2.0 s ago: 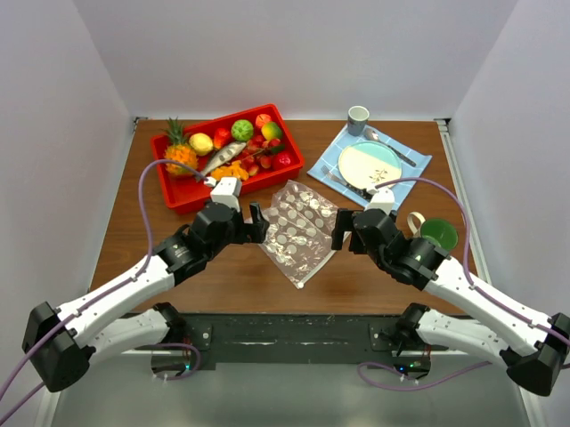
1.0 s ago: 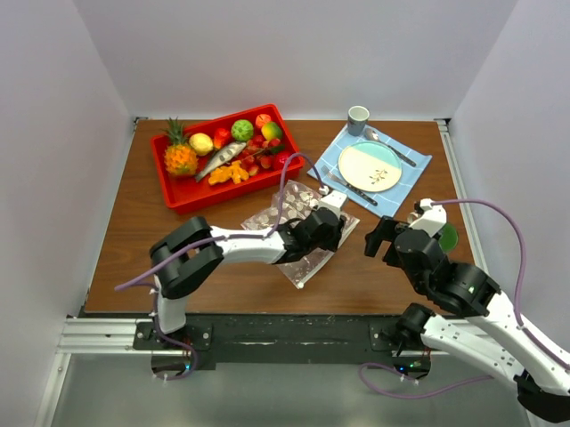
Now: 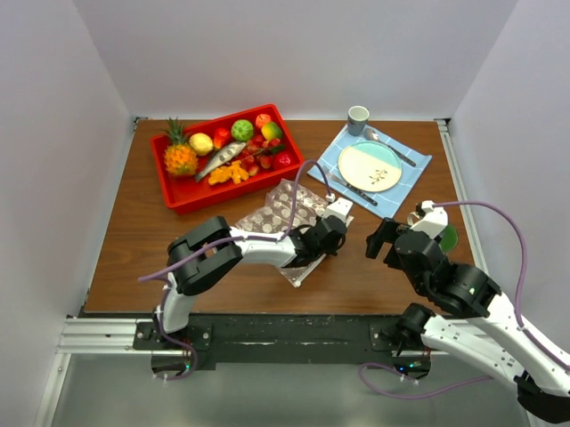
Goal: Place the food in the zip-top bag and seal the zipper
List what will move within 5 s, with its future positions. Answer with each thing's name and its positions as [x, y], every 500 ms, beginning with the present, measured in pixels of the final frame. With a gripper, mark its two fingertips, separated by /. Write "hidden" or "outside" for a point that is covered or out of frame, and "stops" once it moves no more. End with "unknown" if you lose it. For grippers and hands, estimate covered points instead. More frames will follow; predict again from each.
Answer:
clear polka-dot zip-top bag: [294, 229] [298, 226] [297, 219] [298, 220] [300, 221] [334, 207] [343, 218] [332, 229] stops
robot's left gripper: [332, 236]/[336, 237] [333, 224]/[333, 224] [322, 204]/[322, 204] [323, 208]/[323, 208] [323, 207]/[323, 207] [322, 193]/[322, 193] [317, 198]/[317, 198] [286, 211]/[286, 211] [272, 199]/[285, 199] [242, 145]/[254, 143] [259, 141]/[273, 142]
robot's right gripper: [368, 238]/[400, 245] [351, 241]/[382, 246] [323, 231]/[347, 233] [322, 222]/[343, 225] [325, 219]/[337, 221] [373, 194]/[373, 194] [333, 201]/[333, 201] [313, 205]/[313, 205] [307, 209]/[307, 209] stops

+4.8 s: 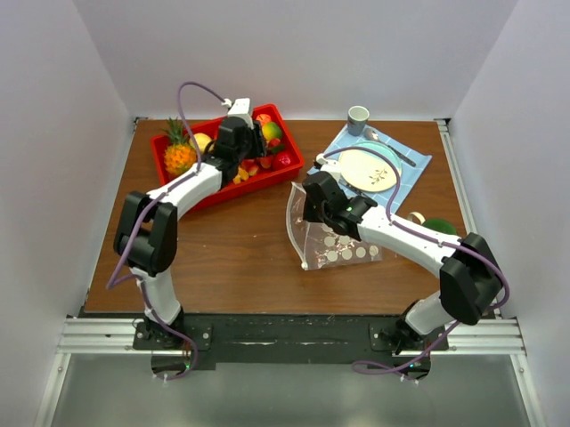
clear polka-dot zip-top bag: [330, 232] [330, 232] [329, 231] [328, 230] [330, 227] [312, 215] [295, 209] [285, 206] [284, 199] [283, 200] [282, 209]
red lychee bunch with leaf: [259, 154] [259, 154] [259, 154] [259, 150] [258, 124] [264, 142] [268, 160] [265, 175] [262, 178] [257, 182] [250, 183]
robot's left gripper: [253, 143]/[265, 143] [258, 144]/[272, 146] [257, 142]/[265, 143] [261, 136]/[261, 136] [250, 104]/[251, 104] [251, 127]/[252, 127] [247, 141]/[247, 141] [245, 161]/[246, 161] [241, 164]/[241, 163] [238, 170]/[239, 170] [233, 170]/[234, 170]
robot's right gripper: [307, 209]/[307, 209] [306, 210]/[306, 210] [306, 208]/[306, 208] [306, 208]/[306, 208] [307, 206]/[307, 206] [293, 195]/[293, 195] [276, 180]/[276, 180] [273, 175]/[273, 175] [275, 169]/[275, 169] [274, 175]/[274, 175] [264, 176]/[264, 176]

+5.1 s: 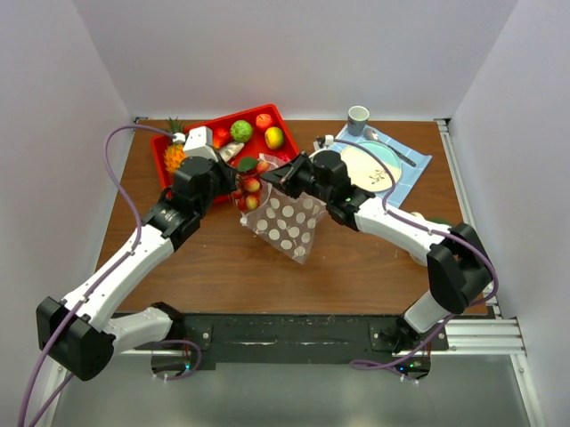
clear polka-dot zip-top bag: [281, 210] [277, 206] [265, 199] [267, 198] [259, 192] [259, 201] [255, 201] [253, 201] [251, 197] [247, 189] [248, 203]
red lychee bunch with leaf: [249, 183] [246, 185] [244, 194] [241, 195] [234, 195] [233, 197] [231, 196] [230, 196] [229, 193] [227, 186] [232, 201]
robot's left gripper: [233, 169]/[234, 169] [235, 168]/[236, 168] [240, 173]/[241, 173] [236, 172]/[237, 172] [234, 168]/[235, 168] [234, 174]/[235, 174] [231, 172]/[231, 172] [230, 171]/[231, 171] [231, 171]/[232, 171] [229, 155]/[230, 155] [234, 175]/[235, 175]
robot's right gripper: [262, 177]/[262, 177] [254, 177]/[254, 177] [250, 179]/[250, 179] [248, 178]/[248, 178] [241, 186]/[241, 186] [240, 187]/[240, 187] [237, 187]/[237, 187] [230, 188]/[230, 188] [233, 187]/[233, 187] [231, 178]/[231, 178] [233, 198]/[233, 198]

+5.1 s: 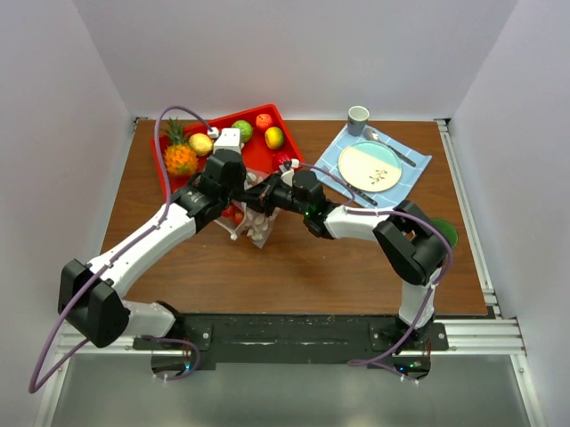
clear polka-dot zip-top bag: [248, 209] [259, 228] [256, 229] [259, 229] [261, 229] [264, 226] [280, 207] [263, 204] [262, 208] [275, 211] [316, 214]
red lychee bunch with leaf: [234, 206] [236, 221] [235, 223] [238, 224] [239, 224] [245, 223] [273, 207] [248, 214] [249, 219] [266, 222] [325, 223]
robot's left gripper: [235, 177]/[236, 177] [232, 173]/[239, 173] [212, 174]/[218, 173] [196, 209]/[203, 207] [205, 217]/[212, 214] [219, 205]/[219, 205] [254, 200]/[254, 200] [259, 177]/[259, 177] [260, 187]/[260, 187] [265, 185]/[265, 185] [279, 194]/[279, 194]
robot's right gripper: [233, 198]/[233, 198] [233, 197]/[233, 197] [233, 197]/[233, 197] [234, 195]/[234, 195] [236, 196]/[236, 196] [249, 193]/[249, 193] [287, 179]/[287, 179] [297, 176]/[304, 176] [300, 195]/[314, 195] [307, 188]/[307, 188] [301, 187]/[301, 187]

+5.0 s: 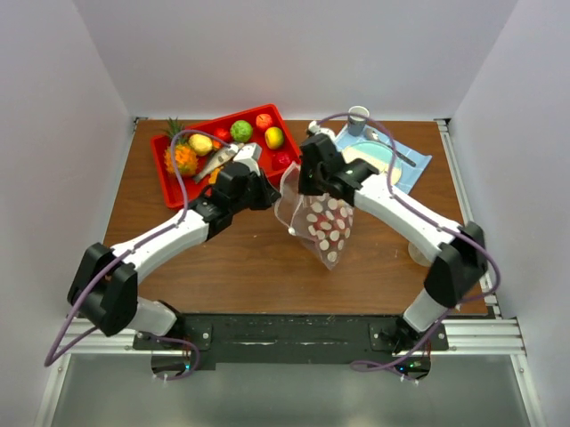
clear polka-dot zip-top bag: [317, 214] [315, 216] [306, 211] [336, 215] [338, 217] [337, 219] [336, 221] [333, 221] [330, 220] [326, 220] [322, 219]
red lychee bunch with leaf: [326, 223] [324, 224] [309, 216] [340, 220] [345, 224] [346, 227] [348, 230] [347, 230] [344, 229] [338, 227] [332, 226]
shiny red apple: [281, 161] [281, 161] [281, 161] [281, 161] hidden hidden hidden hidden [288, 187] [296, 201] [304, 216]
robot's left gripper: [279, 194]/[279, 194] [231, 165]/[245, 163] [224, 143]/[245, 141] [269, 149]/[291, 150] [269, 153]/[293, 154] [271, 159]/[293, 159] [267, 156]/[285, 156] [252, 145]/[271, 144] [277, 183]/[296, 186] [289, 201]/[310, 205] [280, 182]/[307, 186]
robot's right gripper: [301, 187]/[301, 187] [293, 191]/[293, 191] [313, 182]/[313, 182] [352, 183]/[352, 183] [339, 192]/[339, 192] [328, 192]/[328, 192] [325, 193]/[325, 193] [317, 193]/[317, 193] [317, 189]/[317, 189] [320, 184]/[320, 184] [321, 184]/[321, 184]

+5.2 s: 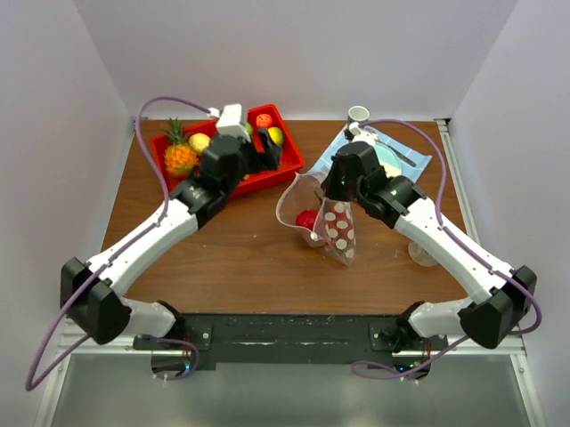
shiny red apple: [307, 222] [311, 231] [315, 234] [316, 236] [315, 235] [312, 235] [309, 236] [315, 234] [318, 229] [319, 226] [320, 224]
green-yellow mango: [274, 137] [274, 137] [274, 137] hidden hidden [265, 130] [281, 171] [301, 204] [302, 220] [302, 225] [305, 226]
robot's left gripper: [252, 149]/[280, 148] [253, 118]/[279, 118] [262, 132]/[284, 132] [263, 138]/[283, 137] [266, 137]/[279, 137] [257, 135]/[271, 134] [276, 180]/[291, 181] [292, 208]/[306, 211] [302, 198]/[326, 205] [257, 149]/[278, 148] [229, 105]/[255, 103]
robot's right gripper: [324, 185]/[324, 185] [334, 192]/[334, 192] [338, 195]/[338, 195] [335, 196]/[335, 196] [334, 196]/[334, 196] [330, 194]/[330, 194] [325, 197]/[325, 197] [328, 190]/[328, 190] [333, 191]/[333, 191] [336, 186]/[336, 186] [341, 186]/[341, 186]

